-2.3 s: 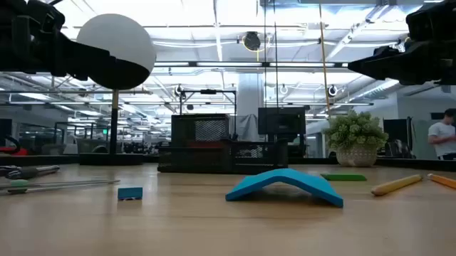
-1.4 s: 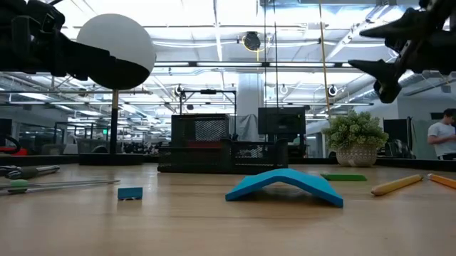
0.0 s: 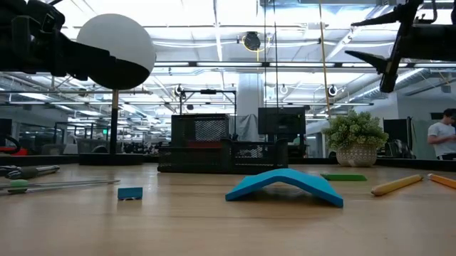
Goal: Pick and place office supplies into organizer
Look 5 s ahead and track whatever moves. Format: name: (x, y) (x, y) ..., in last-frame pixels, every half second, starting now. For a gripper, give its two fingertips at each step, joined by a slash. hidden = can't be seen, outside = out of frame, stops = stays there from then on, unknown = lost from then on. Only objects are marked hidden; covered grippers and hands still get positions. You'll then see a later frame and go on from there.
robot's right gripper: (348, 36)/(344, 59) outside/(354, 14) outside outside (334, 3)/(328, 23) (335, 40)/(331, 57) (387, 49)/(364, 63) (394, 70)/(366, 83) (381, 100)/(354, 110) (406, 131)/(371, 138) (437, 155)/(391, 158)

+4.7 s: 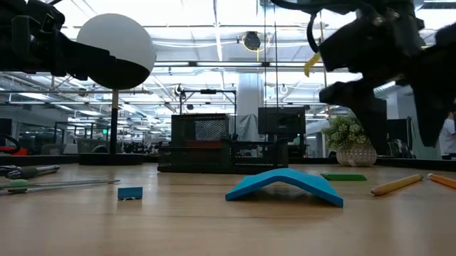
yellow pencil: (398, 185) (398, 185) (398, 185) (398, 185) (395, 184) (388, 183) (384, 176) (371, 143) (329, 93) (274, 41) (232, 3)
robot's right gripper: (426, 141)/(384, 147) (431, 158)/(383, 158) (419, 173)/(373, 169) (419, 182)/(380, 179) (406, 181)/(390, 180) (402, 181)/(400, 181) (404, 174)/(402, 174) (392, 144)/(391, 144) (332, 90)/(331, 90) (272, 37)/(272, 38) outside

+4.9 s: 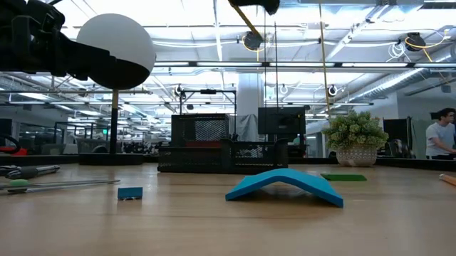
yellow pencil: (233, 4) (226, 3) hidden hidden (209, 3) (209, 3) hidden hidden hidden hidden hidden
robot's left gripper: (116, 60)/(110, 55) (116, 60)/(110, 55) (116, 60)/(110, 55) (108, 12)/outside outside outside outside outside outside outside outside
robot's right gripper: (233, 2)/(233, 3) outside outside outside outside outside outside outside outside outside outside

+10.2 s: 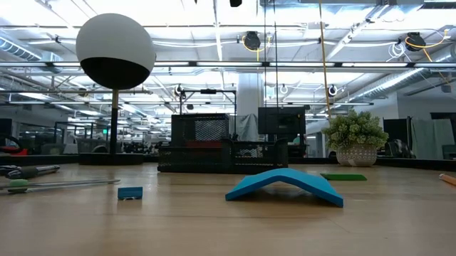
yellow pencil: (195, 1) (192, 1) (190, 2) (187, 2) (185, 2) (196, 10) (205, 36) (211, 63) (212, 78) (210, 89) (209, 102)
robot's left gripper: outside outside outside outside outside (204, 2)/(204, 1) (217, 24)/(217, 23) (223, 47)/(224, 46) (226, 66)/(227, 66) (224, 79)/(225, 78) (219, 86)/(220, 86)
robot's right gripper: outside outside outside (216, 19)/(221, 28) (229, 22)/(234, 32) (244, 14)/(247, 24) (256, 3)/(259, 14) outside/(263, 5) stops

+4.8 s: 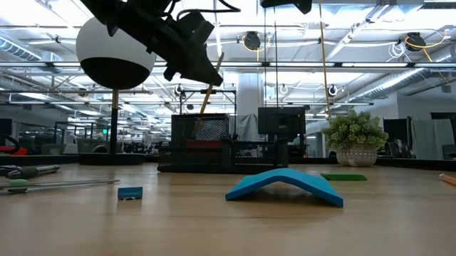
yellow pencil: (207, 95) (212, 112) (215, 122) stops
robot's left gripper: (222, 83)/(222, 82) (214, 93)/(216, 92) (218, 89)/(220, 88) (220, 26)/(221, 23) outside outside stops
robot's right gripper: outside/(264, 5) outside/(263, 5) outside/(262, 2) outside/(262, 2) outside outside/(298, 10) (354, 45)/(345, 53) (439, 114)/(416, 120) outside/(430, 129) (451, 134)/(418, 137) (386, 130)/(388, 135)

